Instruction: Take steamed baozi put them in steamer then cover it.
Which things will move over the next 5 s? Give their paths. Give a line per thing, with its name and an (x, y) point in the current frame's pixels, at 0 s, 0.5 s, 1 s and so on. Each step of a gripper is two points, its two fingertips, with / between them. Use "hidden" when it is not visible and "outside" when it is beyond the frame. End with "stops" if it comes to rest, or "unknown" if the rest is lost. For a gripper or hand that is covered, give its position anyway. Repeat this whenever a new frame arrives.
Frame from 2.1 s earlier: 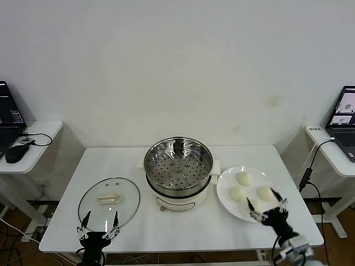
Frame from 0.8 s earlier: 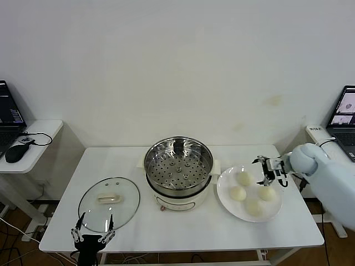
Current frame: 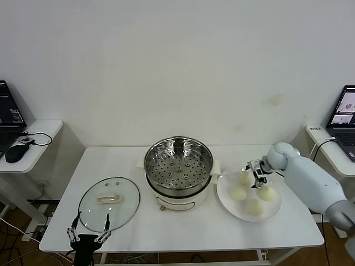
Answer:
white baozi: (244, 178) (244, 178) (229, 167) (210, 154) (192, 140) (178, 147) (177, 153) stops
robot's left gripper: (80, 212)/(107, 214) (79, 212)/(106, 213) (80, 210)/(107, 212) (81, 207)/(108, 209) (75, 207)/(103, 209) (73, 208)/(102, 210) (73, 209)/(102, 210) (71, 207)/(101, 208) (72, 204)/(102, 206) (74, 204)/(103, 206) (68, 206)/(97, 208)
robot's right gripper: (244, 172)/(249, 188) (245, 174)/(248, 186) (245, 162)/(248, 173) (223, 128)/(228, 141) (184, 133)/(192, 145) (174, 146)/(185, 154) (172, 150)/(185, 157) (173, 137)/(188, 150) (218, 137)/(228, 156) (249, 166)/(256, 186) (248, 179)/(255, 199)

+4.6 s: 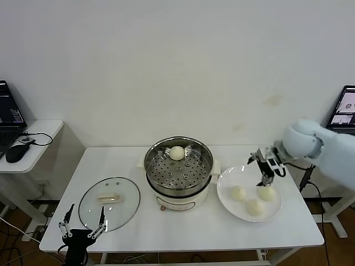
white baozi: (238, 193) (238, 193) (238, 193) (237, 186) (235, 168) (226, 149) (185, 150) (162, 158) (158, 163) stops
robot's left gripper: (73, 205)/(102, 207) (68, 206)/(97, 208) (66, 207)/(95, 209) (66, 208)/(95, 209) (67, 205)/(96, 206) (69, 201)/(98, 203) (63, 200)/(92, 202) (63, 201)/(92, 202) (63, 200)/(93, 201) (66, 199)/(95, 201) (71, 201)/(100, 203)
robot's right gripper: (251, 170)/(258, 191) (246, 181)/(252, 200) (237, 185)/(242, 203) (236, 188)/(240, 202) (242, 173)/(245, 186) (218, 141)/(221, 156) (176, 144)/(178, 159) (159, 155)/(161, 169) (159, 156)/(162, 173) (187, 140)/(192, 159) (239, 160)/(248, 180)

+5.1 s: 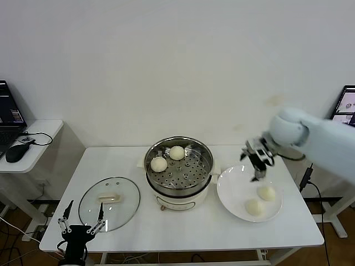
white baozi: (254, 207) (254, 207) (254, 207) (254, 207) (248, 194) (231, 162) (214, 148) (197, 161) (181, 173) (174, 178) (174, 178)
robot's left gripper: (72, 201)/(100, 203) (72, 203)/(100, 205) (71, 203)/(100, 205) (70, 203)/(99, 205) (70, 203)/(99, 204) (71, 201)/(100, 203) (67, 201)/(96, 202) (63, 202)/(92, 202) (64, 202)/(93, 202) (63, 201)/(93, 201) (69, 198)/(98, 199)
robot's right gripper: (245, 167)/(254, 187) (257, 192)/(266, 212) (257, 199)/(265, 219) (253, 202)/(259, 218) (255, 192)/(260, 207) (241, 148)/(245, 163) (197, 141)/(204, 156) (171, 163)/(183, 174) (168, 176)/(183, 185) (172, 162)/(189, 175) (217, 144)/(227, 164)

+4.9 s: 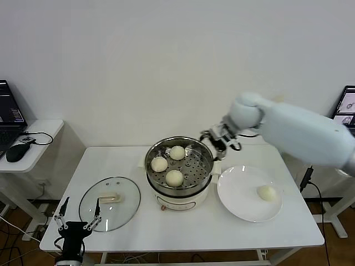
white baozi: (267, 193) (267, 193) (267, 193) (267, 193) (267, 190) (267, 186) (248, 162) (211, 148) (191, 155) (190, 162) (191, 164)
robot's right gripper: (205, 144)/(216, 163) (255, 159)/(261, 179) (271, 179)/(276, 198) (268, 184)/(273, 203) (265, 186)/(268, 201) (267, 184)/(269, 196) (254, 157)/(256, 171) (209, 139)/(210, 153) (191, 152)/(191, 165) (193, 160)/(193, 173) (195, 152)/(194, 171)

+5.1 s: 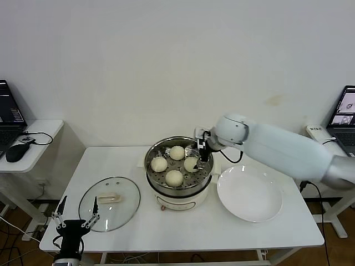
glass lid with cream handle: (109, 205) (109, 205) (109, 205) (109, 205) (109, 205) (109, 205) (109, 205) (110, 203) (109, 203) (102, 200) (90, 186)
robot's left gripper: (65, 196)/(94, 197) (66, 197)/(95, 196) (67, 196)/(95, 198) (87, 201)/(102, 212) (97, 199)/(103, 212) (99, 187)/(103, 200) (103, 181)/(107, 194) (104, 178)/(107, 191) (106, 183)/(108, 188) (102, 183)/(102, 185) (83, 171)/(84, 172)
robot's right gripper: (195, 150)/(194, 169) (200, 139)/(190, 157) (234, 146)/(214, 156) (293, 171)/(269, 171) (312, 187)/(286, 184) (319, 197)/(293, 194) (321, 202)/(295, 198) (317, 203)/(291, 200) (316, 204)/(290, 201) (312, 204)/(286, 201) (305, 202)/(280, 200)

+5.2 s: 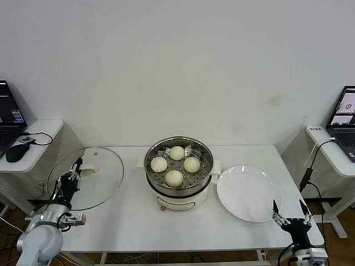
glass lid with cream handle: (85, 178) (114, 167) (146, 157) (170, 160) (178, 163) stops
robot's left gripper: (80, 160)/(81, 161) (102, 144)/(103, 146) (140, 136)/(141, 137) (166, 136)/(166, 138) (175, 140)/(175, 141) (177, 141)/(177, 142) (177, 140)/(177, 145) (166, 143)/(171, 159) (129, 174)/(150, 188) (96, 200)/(123, 202) (93, 217)/(119, 215)
robot's right gripper: (302, 201)/(277, 200) (292, 203)/(268, 203) (282, 204)/(258, 204) (275, 205)/(252, 206) (272, 206)/(249, 207) (270, 207)/(247, 208) (268, 207)/(245, 209) (268, 210)/(246, 212) (266, 208)/(243, 211) (260, 212)/(237, 217) (253, 216)/(231, 222)

